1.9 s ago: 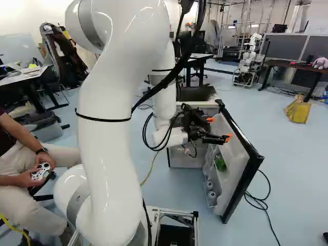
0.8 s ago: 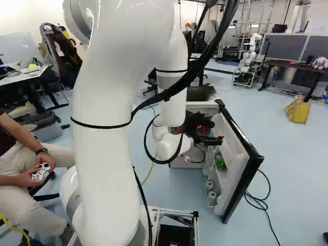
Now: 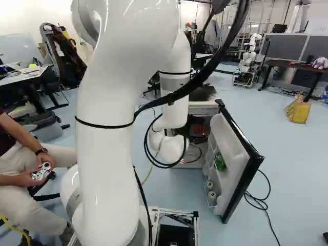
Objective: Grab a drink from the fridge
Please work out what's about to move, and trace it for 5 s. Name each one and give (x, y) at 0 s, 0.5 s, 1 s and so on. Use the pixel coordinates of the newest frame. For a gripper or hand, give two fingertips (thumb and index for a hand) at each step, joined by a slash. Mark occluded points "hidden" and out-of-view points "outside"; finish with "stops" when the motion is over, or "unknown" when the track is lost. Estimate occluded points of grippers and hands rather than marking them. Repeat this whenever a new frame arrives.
black gripper with orange fingertips: (187, 128)/(206, 133) (182, 132)/(201, 137) (182, 133)/(200, 137) (182, 135)/(199, 139) (182, 136)/(198, 140) (181, 137)/(198, 141) (181, 136)/(197, 140) (181, 136)/(197, 140) (181, 135)/(197, 139) (181, 134)/(197, 138) (181, 133)/(197, 136)
human hand on the left: (41, 167)/(45, 179) (40, 171)/(45, 179) (38, 172)/(44, 181) (40, 172)/(45, 180) (41, 174)/(46, 183) (42, 182)/(47, 190) (44, 185)/(49, 194) (45, 184)/(50, 193) (45, 184)/(51, 193) (46, 183)/(52, 192) (52, 183)/(57, 192)
human hand on the right: (39, 166)/(52, 169) (39, 166)/(52, 170) (39, 167)/(52, 171) (40, 167)/(52, 170) (40, 169)/(53, 173) (46, 174)/(55, 180) (47, 178)/(57, 184) (47, 179)/(58, 183) (47, 178)/(58, 183) (48, 178)/(60, 182) (55, 176)/(66, 180)

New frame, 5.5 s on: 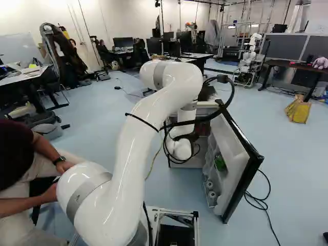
black gripper with orange fingertips: (181, 132)/(197, 135) (182, 131)/(198, 135) (182, 130)/(198, 134) (183, 129)/(199, 132) (183, 127)/(199, 130) (182, 126)/(197, 129) (181, 126)/(196, 129) (181, 126)/(196, 129) (181, 126)/(196, 129) (178, 125)/(193, 128) (177, 126)/(191, 129)

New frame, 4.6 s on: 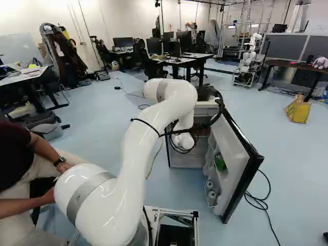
black gripper with orange fingertips: (177, 125)/(192, 128) (176, 126)/(191, 129) (175, 127)/(190, 129) (175, 127)/(189, 130) (174, 127)/(188, 129) (174, 126)/(187, 129) (174, 126)/(187, 129) (175, 126)/(185, 128) stops

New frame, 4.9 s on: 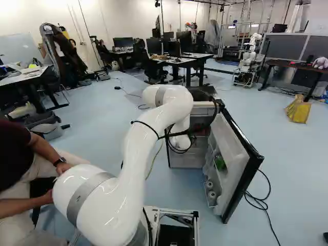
red soda can: hidden hidden hidden hidden hidden hidden hidden (188, 134) (188, 131) (187, 128) (187, 125)
black gripper with orange fingertips: (176, 127)/(183, 128) (176, 125)/(184, 127) (178, 126)/(186, 128) (182, 129)/(189, 131) (184, 131)/(192, 133) (184, 133)/(193, 134) (184, 134)/(193, 135) (183, 133)/(192, 135) (183, 130)/(192, 131) (182, 126)/(192, 128) (182, 124)/(192, 126)
human hand on the left: (56, 188)/(61, 196) (57, 186)/(61, 195) (56, 185)/(60, 194) (49, 184)/(54, 192) (32, 180)/(40, 189) (18, 179)/(26, 188) (14, 177)/(23, 186) (15, 177)/(24, 186) stops
human hand on the right: (61, 176)/(73, 178) (61, 176)/(73, 178) (58, 178)/(71, 179) (47, 178)/(62, 178) (30, 175)/(45, 178) (16, 175)/(32, 177) (14, 172)/(28, 175) (15, 172)/(30, 175) (16, 172)/(32, 175) stops

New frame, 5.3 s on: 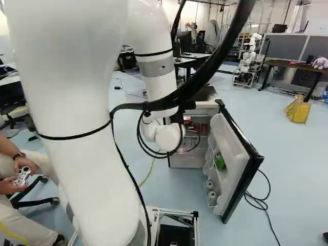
red soda can: (188, 123) (187, 118) (186, 112) (184, 106) (183, 101) (183, 96) (183, 94) stops
black gripper with orange fingertips: (182, 122)/(193, 124) (182, 118)/(193, 119) (180, 112)/(192, 113) (179, 106)/(190, 107) (178, 100)/(189, 101) (178, 95)/(189, 96) (178, 93)/(189, 94) stops

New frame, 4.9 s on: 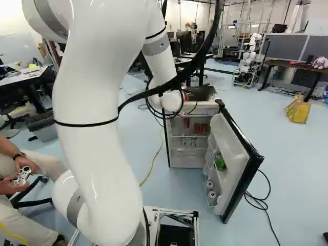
black gripper with orange fingertips: (179, 92)/(189, 93) (180, 92)/(189, 93) (180, 92)/(189, 93) (180, 92)/(190, 93) (179, 92)/(190, 93) (178, 92)/(191, 93) (175, 92)/(194, 93) (174, 92)/(193, 93) (172, 94)/(192, 95) (170, 95)/(191, 96) (169, 97)/(191, 98)
human hand on the left: (18, 176)/(28, 184) (18, 176)/(28, 184) (18, 175)/(28, 184) (18, 177)/(28, 183) (16, 180)/(28, 183) (16, 182)/(28, 183) (17, 181)/(29, 183) (17, 181)/(29, 183) (20, 179)/(28, 184) (19, 175)/(28, 184) (18, 175)/(28, 184)
human hand on the right: (19, 172)/(35, 174) (19, 172)/(35, 174) (23, 170)/(35, 173) (26, 169)/(35, 173) (26, 169)/(35, 173) (25, 169)/(35, 173) (20, 171)/(35, 173) stops

